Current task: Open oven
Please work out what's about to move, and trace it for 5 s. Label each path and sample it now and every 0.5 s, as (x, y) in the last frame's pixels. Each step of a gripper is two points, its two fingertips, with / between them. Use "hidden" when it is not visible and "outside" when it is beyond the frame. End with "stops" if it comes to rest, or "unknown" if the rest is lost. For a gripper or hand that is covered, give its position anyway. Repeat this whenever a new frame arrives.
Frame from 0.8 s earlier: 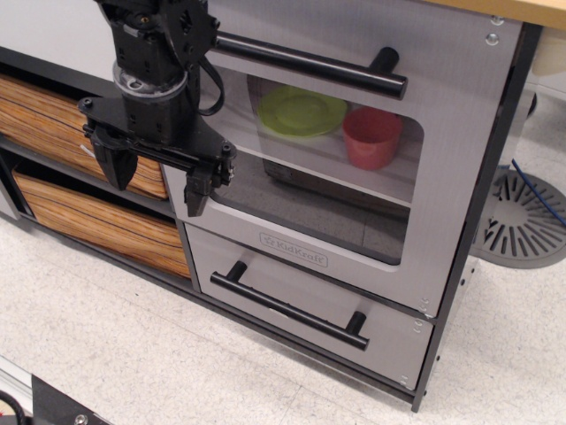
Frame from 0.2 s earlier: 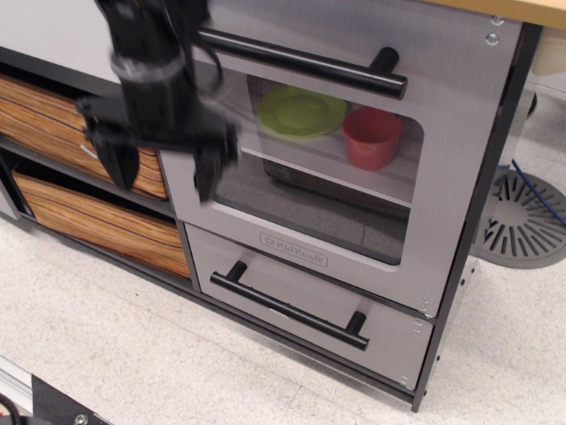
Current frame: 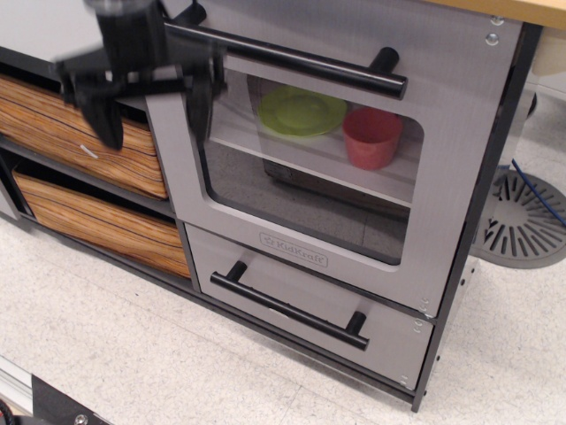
grey oven door with window and black handle: (318, 135) (318, 135) (318, 135) (316, 136) (303, 141) (283, 150) (277, 155) (275, 158) (268, 174) (263, 212) (264, 251)
black robot gripper: (116, 149)/(200, 142) (144, 92)/(218, 60) (178, 92)/(236, 50) (189, 98)/(240, 51) (175, 112)/(231, 66) (138, 92)/(216, 58) outside outside (157, 103)/(247, 92) (169, 137)/(260, 115) (188, 187)/(283, 148)

